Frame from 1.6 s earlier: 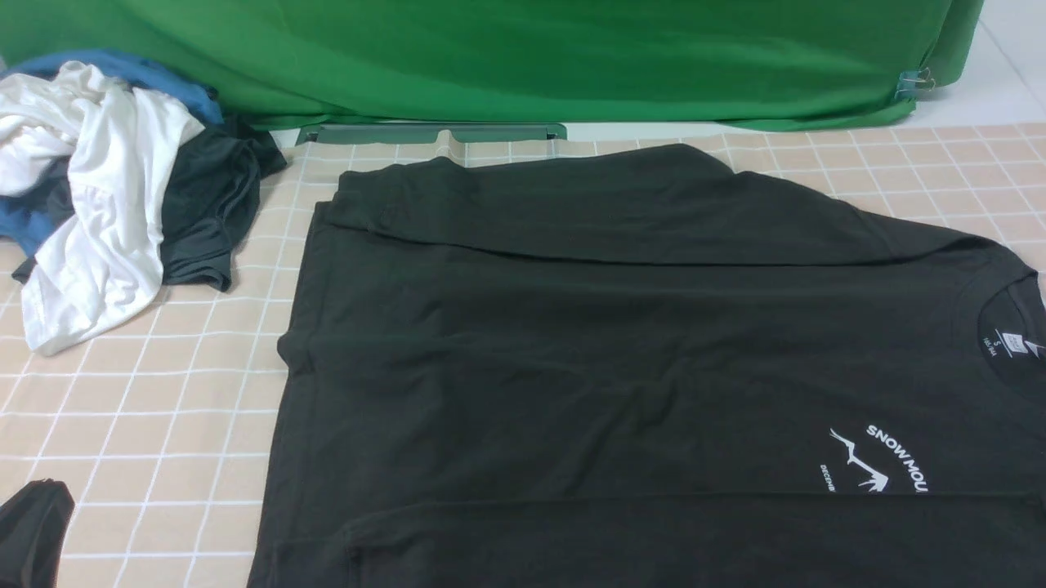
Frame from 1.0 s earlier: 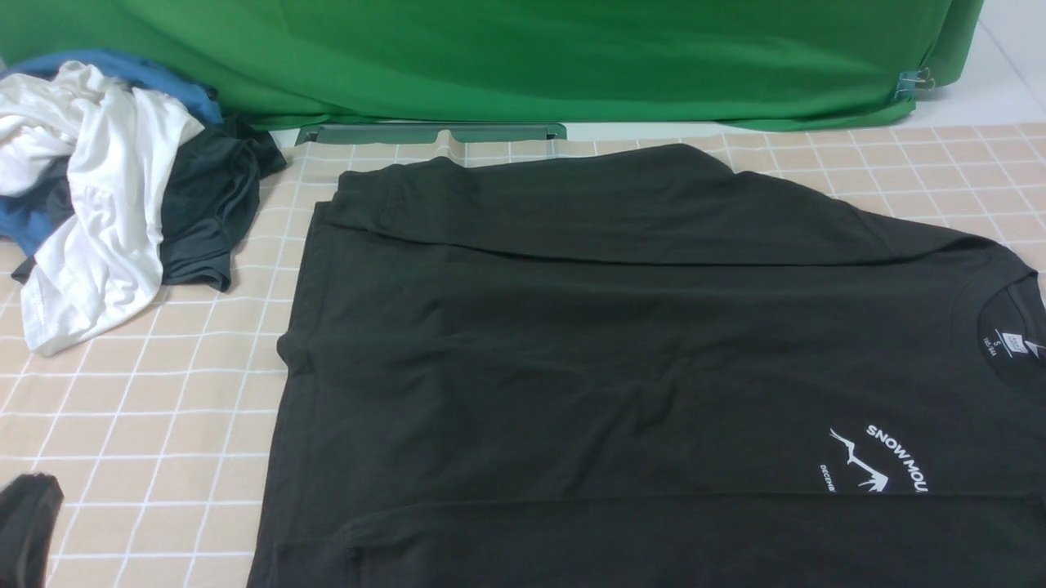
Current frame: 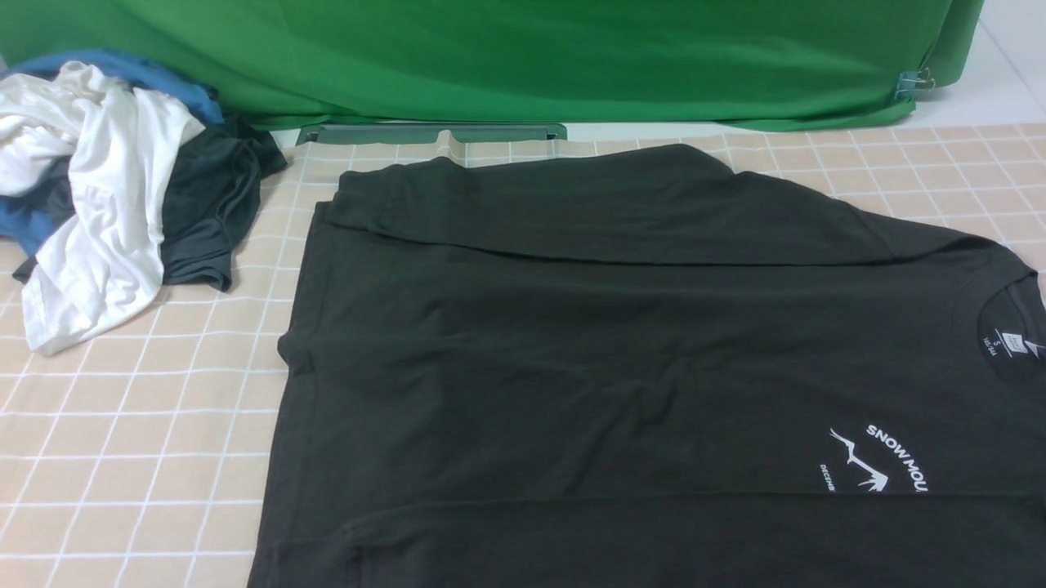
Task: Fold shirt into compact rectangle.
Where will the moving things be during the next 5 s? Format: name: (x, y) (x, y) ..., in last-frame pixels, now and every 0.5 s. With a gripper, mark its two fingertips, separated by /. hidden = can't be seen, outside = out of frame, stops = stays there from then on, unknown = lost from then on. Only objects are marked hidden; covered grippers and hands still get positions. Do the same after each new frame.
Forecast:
robot's left gripper: outside (186, 477)/(188, 477) (261, 557)/(264, 557) (275, 539)/(319, 551) (295, 561)/(300, 562) (291, 455)/(296, 457) (298, 275)/(303, 277) (301, 300)/(309, 303) (284, 207)/(337, 206) (329, 211)/(375, 212) (345, 209)/(367, 209)

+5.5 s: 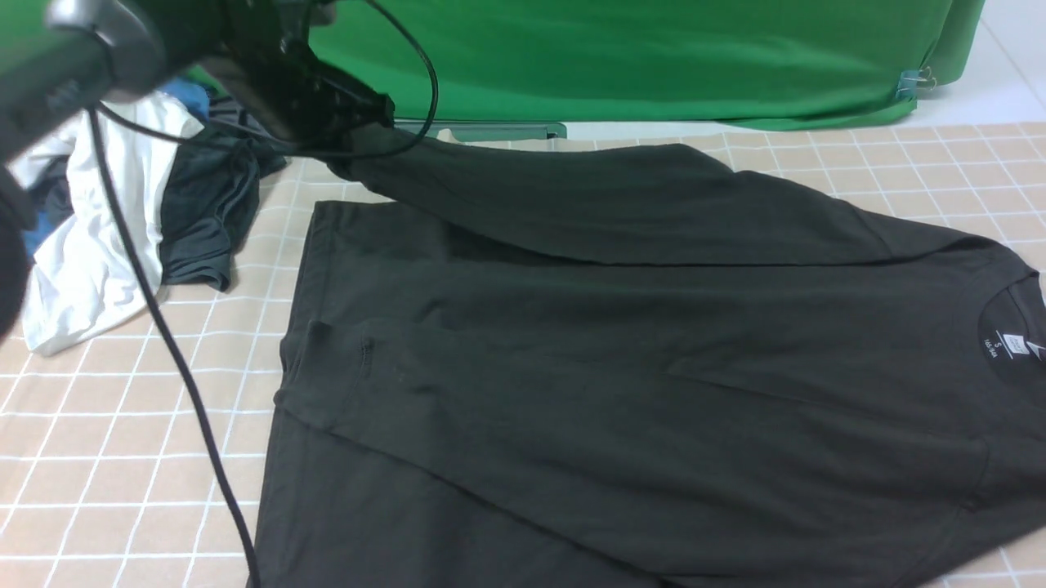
robot's left gripper: (340, 150)/(344, 151) (319, 160)/(324, 160) (333, 342)/(339, 342) (318, 416)/(347, 414) outside outside outside outside outside outside (222, 529)/(228, 528)
robot's right gripper: outside outside outside outside outside outside outside (1044, 520)/outside (955, 556)/(1044, 555) (908, 577)/(974, 547) (935, 528)/(941, 525)

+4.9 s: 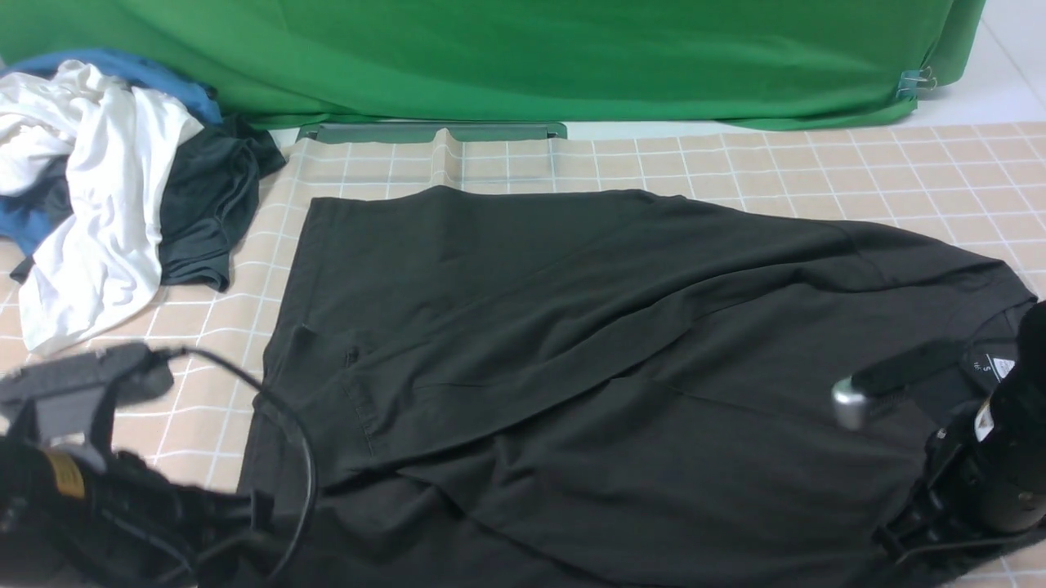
dark long-sleeve shirt: (641, 399) (634, 346) (634, 299) (629, 281) stops
robot's left gripper: (217, 562)/(223, 561) (241, 353)/(246, 352) (267, 183)/(271, 181) (299, 163)/(303, 161) (295, 113)/(314, 106) (593, 227)/(594, 227) (578, 240)/(580, 240) (487, 155)/(489, 154) (494, 205)/(496, 205) (505, 342)/(507, 343) (475, 338)/(477, 339)
robot's right gripper: (929, 555)/(934, 552) (942, 397)/(948, 394) (918, 237)/(923, 236) (851, 199)/(863, 195) (848, 135)/(861, 131) (800, 127)/(804, 126) (798, 128)/(802, 127) (787, 154)/(792, 153) (757, 216)/(761, 215) (828, 170)/(833, 169) (1013, 214)/(1031, 214)

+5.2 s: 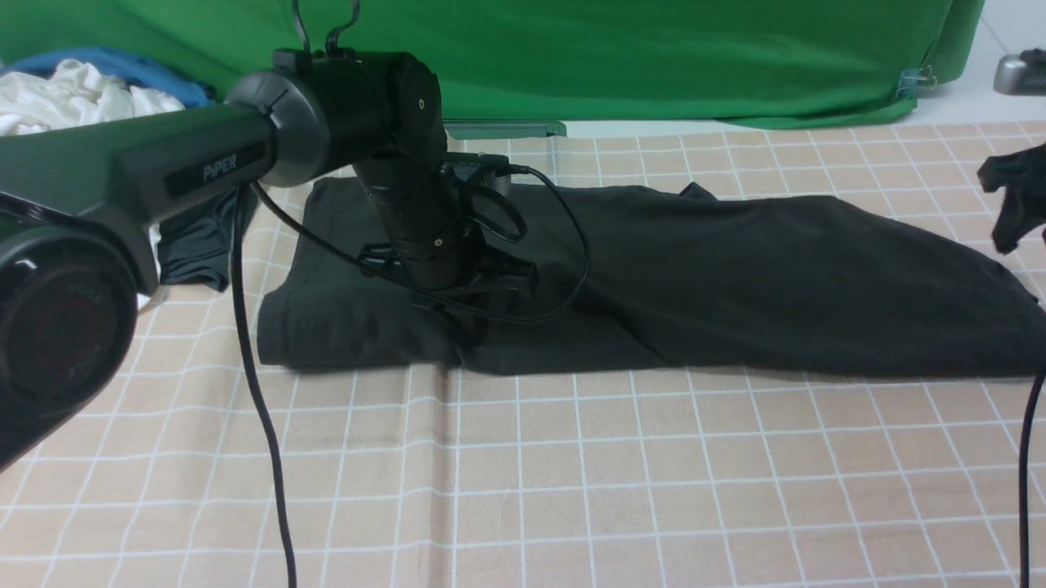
dark long-sleeve shirt: (631, 278) (631, 278) (669, 274) (657, 274) stops
robot's left gripper: (478, 334)/(480, 335) (479, 332)/(481, 332) (479, 332)/(481, 332) (470, 305)/(472, 305) (467, 274)/(469, 274) (467, 274)/(469, 274) (465, 276)/(468, 277) (430, 230)/(432, 231) (360, 324)/(362, 324) (308, 336)/(310, 336) (359, 331)/(361, 330)
robot's right gripper: (997, 243)/(1044, 244) (949, 268)/(964, 269) (1015, 225)/(1026, 225) (926, 142)/(989, 135) (750, 199)/(792, 170) (759, 207)/(763, 204) (752, 171)/(757, 167) (795, 124)/(816, 113) (920, 162)/(924, 160) outside (1036, 319)/outside

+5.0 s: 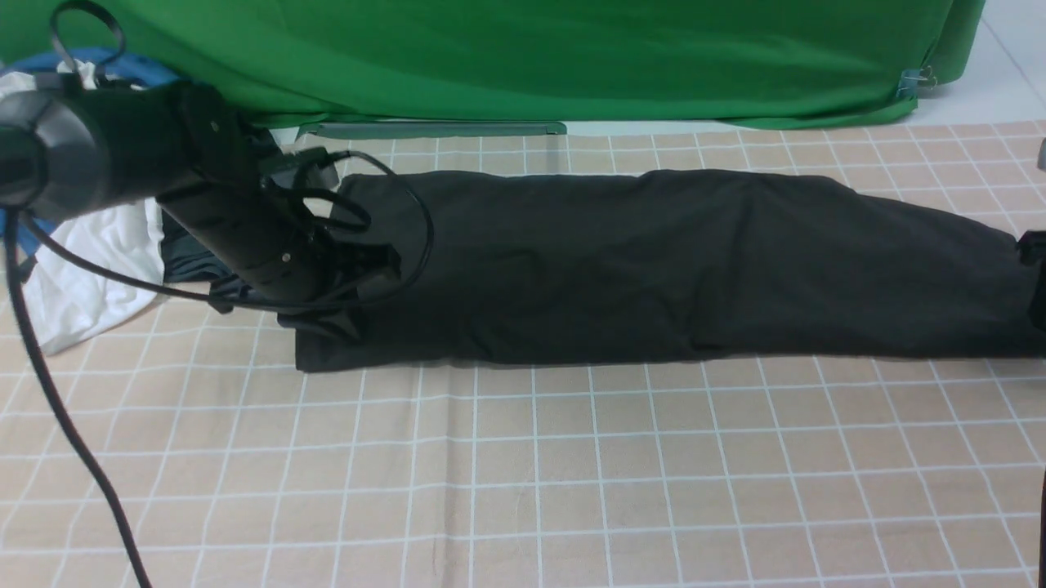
dark long-sleeve shirt: (654, 268) (658, 273) (660, 276) (660, 276) (658, 274) (653, 269) (598, 271) (555, 272) (512, 273) (503, 273) (503, 273)
robot's left gripper: (359, 331)/(361, 330) (363, 347)/(365, 347) (360, 345)/(362, 345) (345, 253)/(348, 252) (358, 250)/(361, 250) (326, 250)/(328, 250) (262, 233)/(265, 233) (223, 240)/(226, 240) (221, 221)/(224, 221) (225, 215)/(228, 215) (377, 260)/(379, 260)
robot's right gripper: (1036, 319)/outside outside outside (1040, 264)/outside (1027, 295)/outside outside (767, 125)/(779, 126) (537, 107)/(550, 108) (370, 162)/(384, 165) (357, 195)/(407, 195) (657, 101)/(661, 101)

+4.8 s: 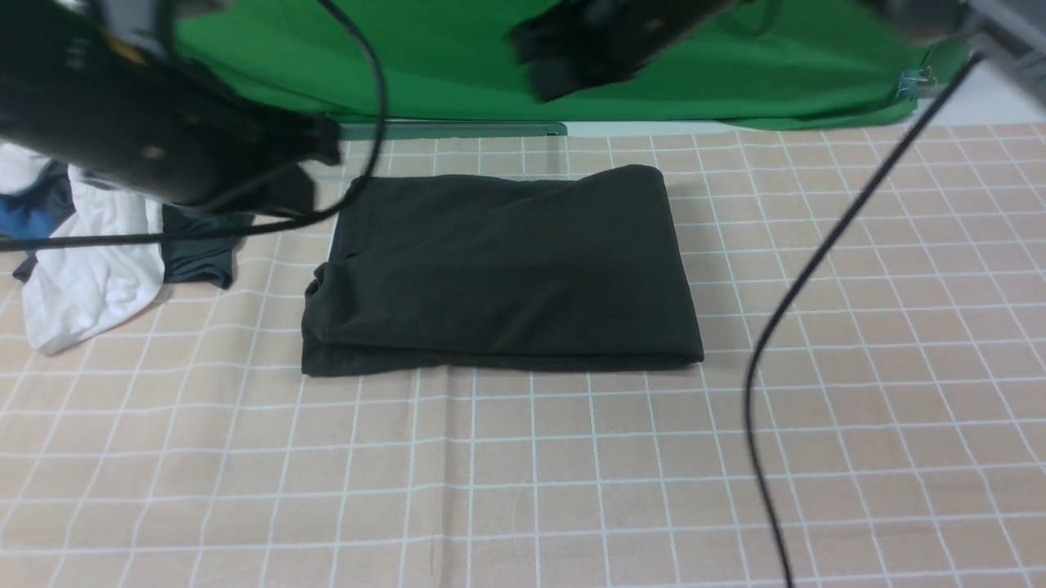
dark long-sleeve shirt: (503, 273) (503, 273) (503, 273) (515, 280) (601, 331) (638, 359) (642, 364) (623, 369) (567, 383) (547, 392) (547, 392)
robot's left gripper: (309, 200)/(312, 200) (362, 339)/(364, 339) (322, 280)/(324, 280) (264, 194)/(267, 193) (259, 197)/(262, 197) (348, 287)/(354, 287) (412, 388)/(491, 400) (458, 419)/(468, 420) (382, 407)/(393, 408) (331, 410)/(377, 420) (304, 298)/(308, 299)
robot's right gripper: (542, 87)/(551, 86) (690, 149)/(694, 148) (699, 304)/(745, 294) (647, 361)/(690, 357) (748, 404)/(757, 400) (839, 456)/(890, 434) (856, 404)/(921, 372) (886, 344)/(956, 309) (948, 309)/(1025, 268) (962, 300)/(1037, 261) outside

